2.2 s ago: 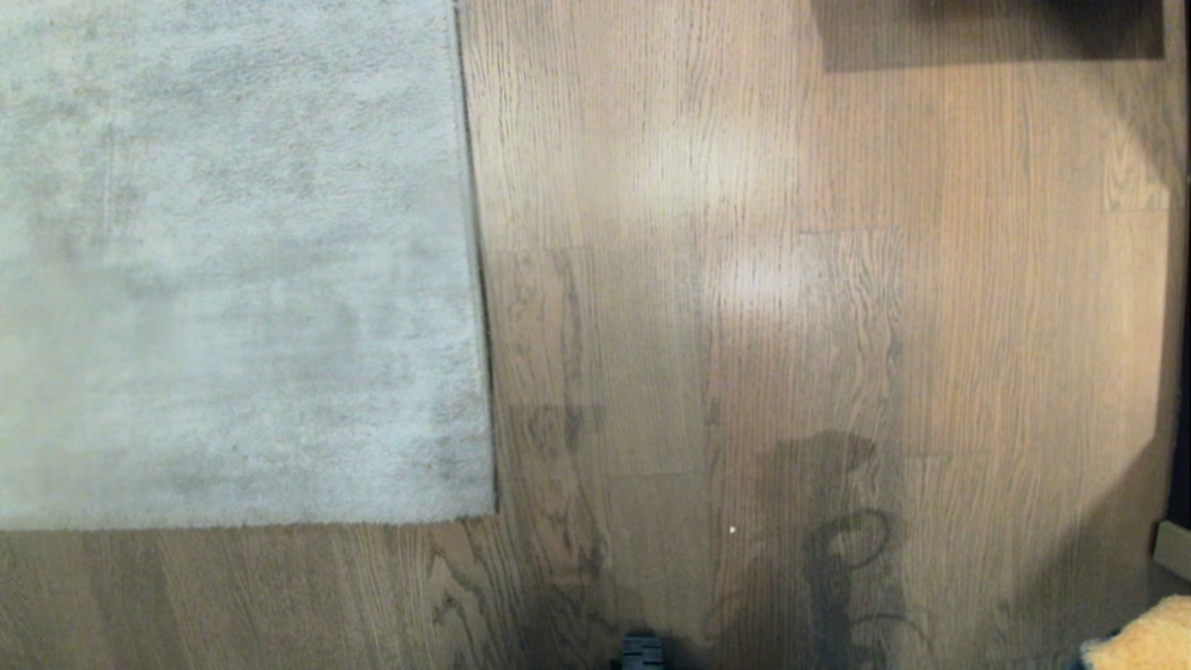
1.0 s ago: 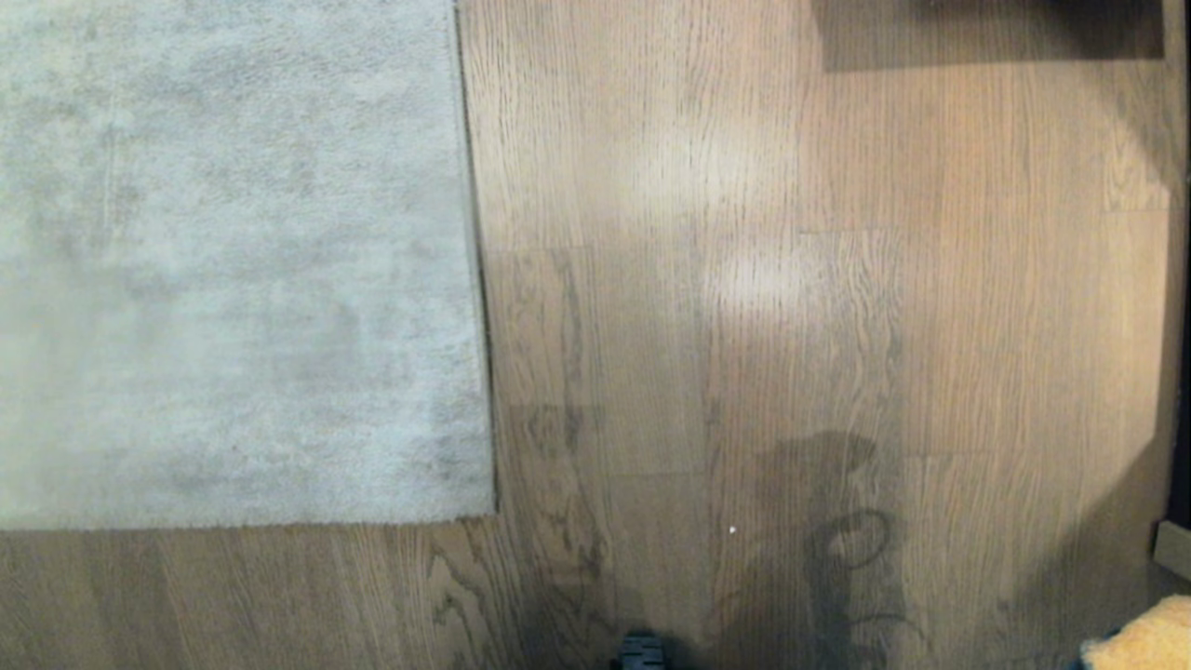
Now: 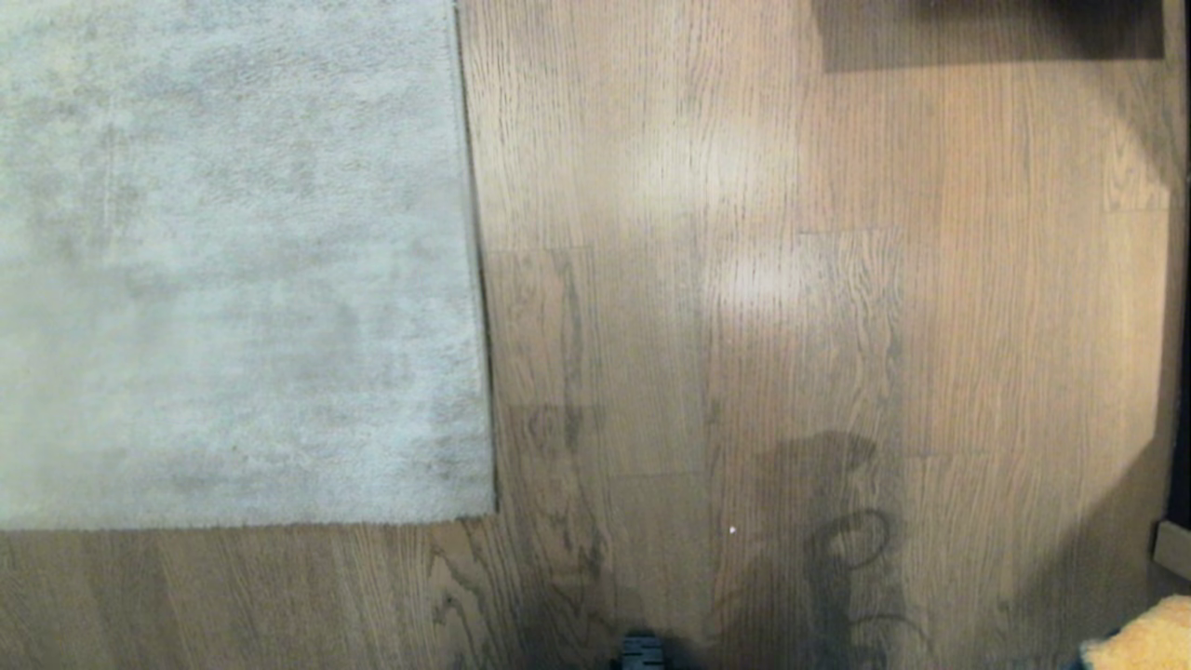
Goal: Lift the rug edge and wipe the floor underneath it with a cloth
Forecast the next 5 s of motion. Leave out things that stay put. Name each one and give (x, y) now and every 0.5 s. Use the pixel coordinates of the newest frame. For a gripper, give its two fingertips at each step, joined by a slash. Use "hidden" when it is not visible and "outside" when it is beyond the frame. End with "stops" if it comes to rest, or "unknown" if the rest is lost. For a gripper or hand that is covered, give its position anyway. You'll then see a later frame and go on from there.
robot's left gripper: outside outside outside (153, 668)/outside (178, 633)/(181, 634) (226, 559)/(229, 560) (277, 541)/(280, 541) (322, 522)/(324, 523) (364, 506)/(366, 507) (396, 476)/(398, 477) (429, 468)/(431, 469)

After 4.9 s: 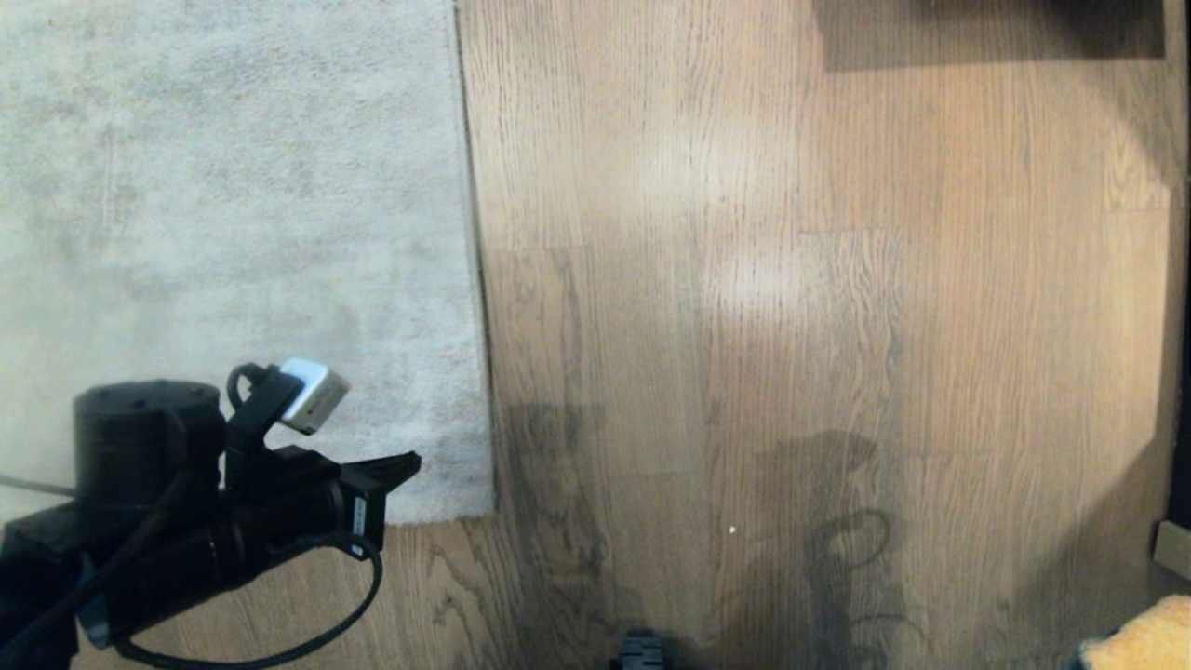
robot's left gripper: (423, 467)/(425, 468) (444, 473)/(446, 474) (473, 460)/(475, 461) (503, 455)/(505, 456) (497, 465)/(508, 468) (463, 460)/(517, 475) (422, 454)/(495, 477) (400, 429)/(479, 452) (398, 415)/(478, 437) (402, 400)/(481, 422) (404, 391)/(482, 412)

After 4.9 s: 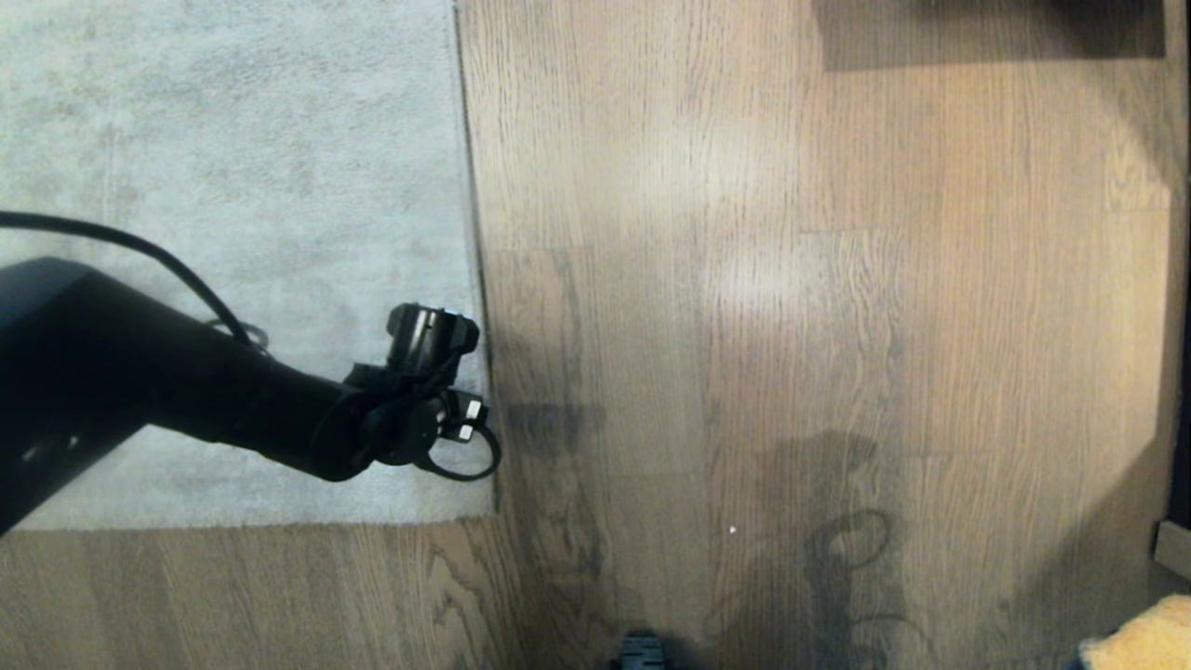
robot's left gripper: (404, 392)/(482, 413) (410, 393)/(488, 414) (422, 385)/(498, 404) (418, 385)/(493, 406) (393, 373)/(468, 402) (366, 367)/(444, 401) (331, 344)/(409, 385) (324, 322)/(405, 363) (327, 306)/(410, 346) (330, 285)/(413, 326) (335, 269)/(419, 308)

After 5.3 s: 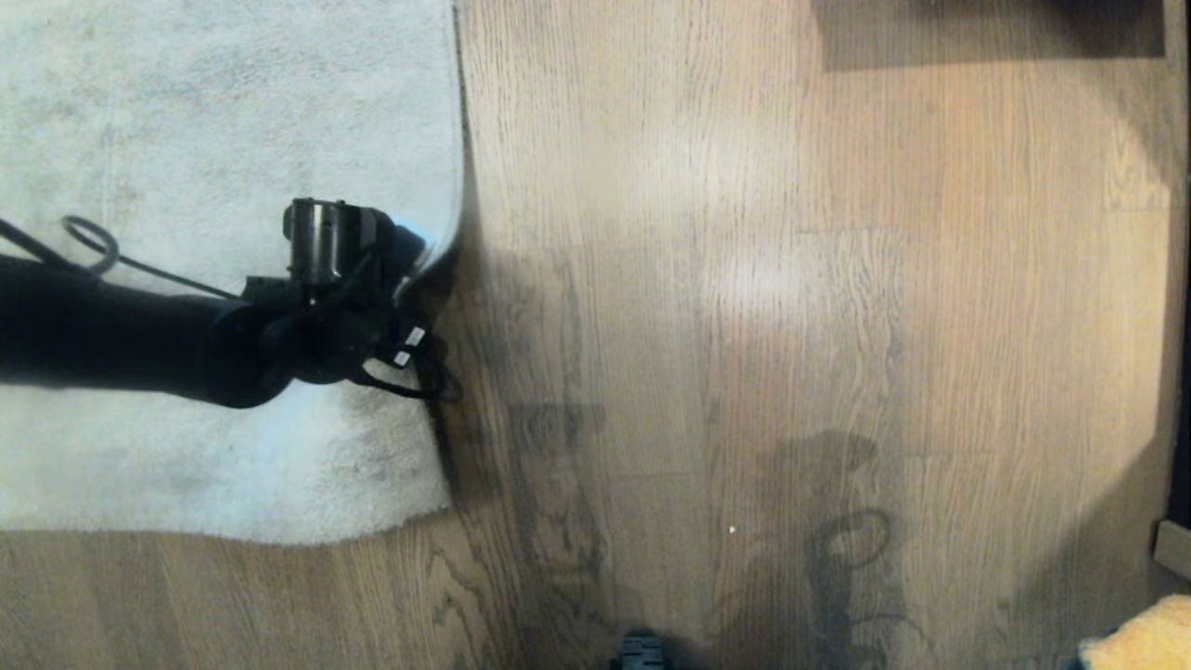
light gray rug: (223, 264) (213, 263) (213, 261) (217, 261) (213, 258) (212, 256) (210, 254) (208, 252) (207, 249) (203, 245) (198, 241)
robot's left gripper: (342, 294)/(423, 336) (335, 335)/(412, 386) (337, 354)/(413, 410) (335, 378)/(410, 438) (307, 396)/(384, 456) (299, 403)/(377, 463) (323, 425)/(358, 452) (338, 439)/(345, 444) (335, 424)/(342, 429) (306, 415)/(312, 420) (238, 384)/(245, 390)

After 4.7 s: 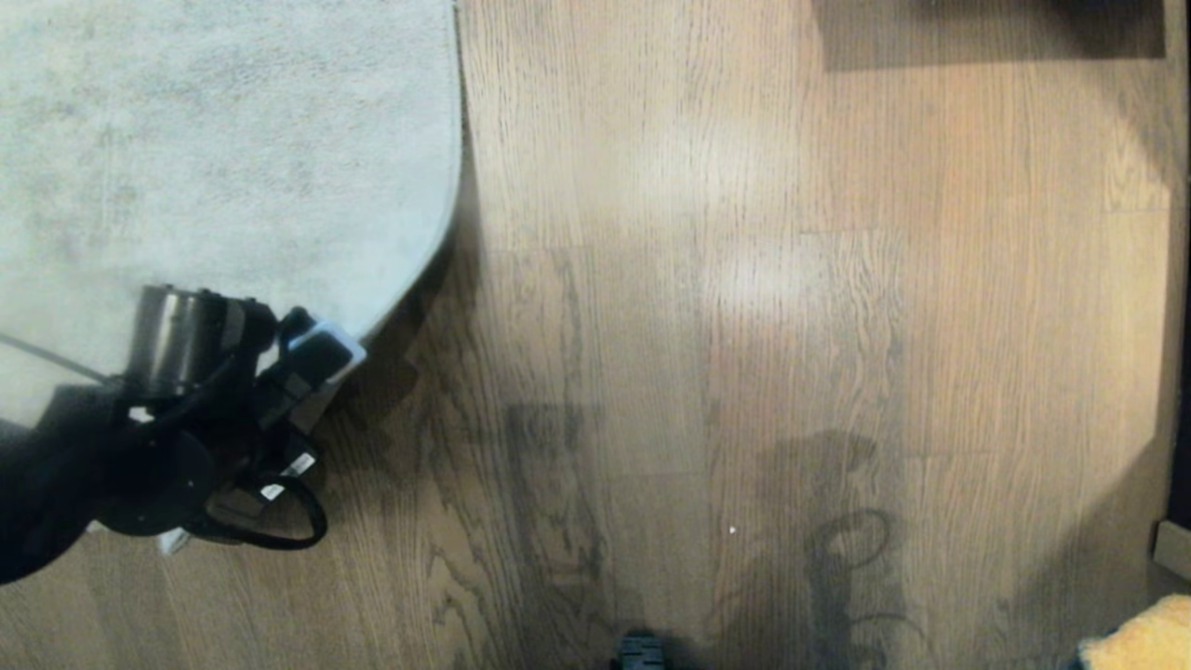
light gray rug: (201, 244) (197, 240) (196, 238) (197, 241) (199, 243) (211, 253) (221, 262) stops
robot's left gripper: (288, 410)/(295, 416) (225, 377)/(232, 383) (213, 373)/(221, 379) (212, 380)/(219, 386) (208, 388)/(216, 394) (207, 390)/(215, 396) (202, 393)/(210, 399) (202, 395)/(210, 401) (201, 395)/(209, 401) (195, 408)/(203, 413) (189, 414)/(197, 420)

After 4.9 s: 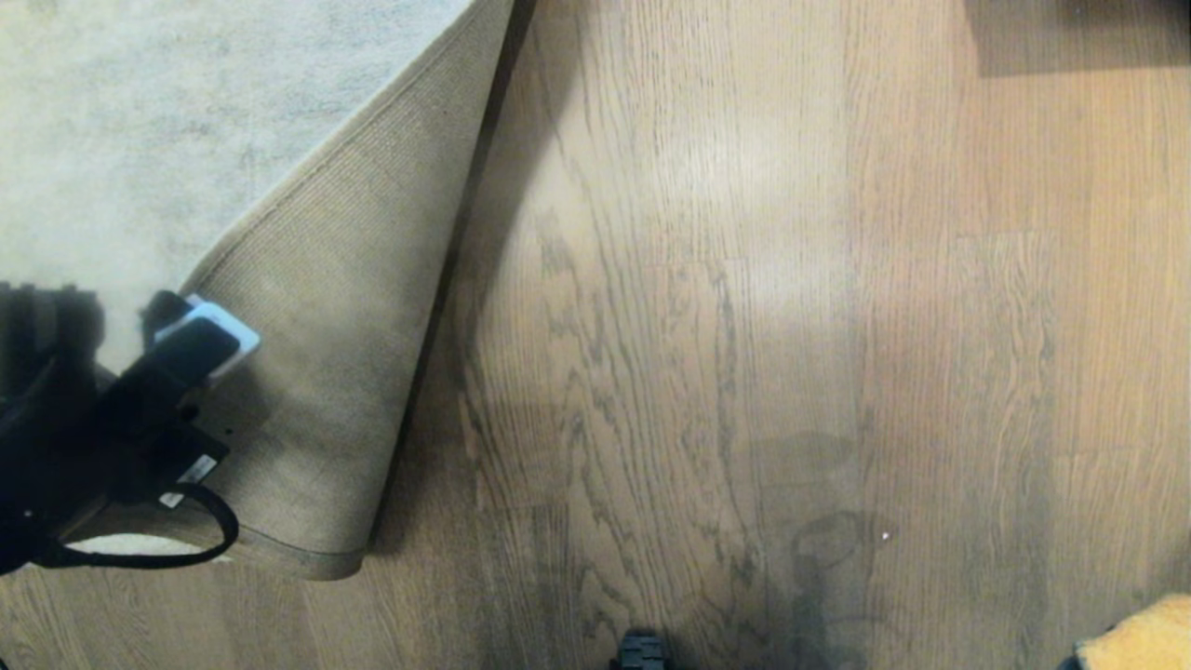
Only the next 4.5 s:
orange and gray cloth: (1146, 642) (1146, 642) (1143, 636) (1109, 614) (950, 549) (696, 465) (521, 419) (473, 412) (473, 412) (509, 401)
robot's left gripper: (190, 414)/(198, 420) (185, 416)/(194, 422) (188, 418)/(196, 424) (188, 419)/(196, 425) (189, 426)/(197, 431) (188, 431)/(196, 437) (187, 439)/(196, 444) stops
robot's right gripper: outside outside outside (1174, 644)/(1183, 629) (1002, 560)/(1002, 542) (682, 439)/(687, 426) (518, 411)/(527, 401) (476, 409)/(487, 401) (470, 414)/(480, 407) (508, 402)/(517, 396)

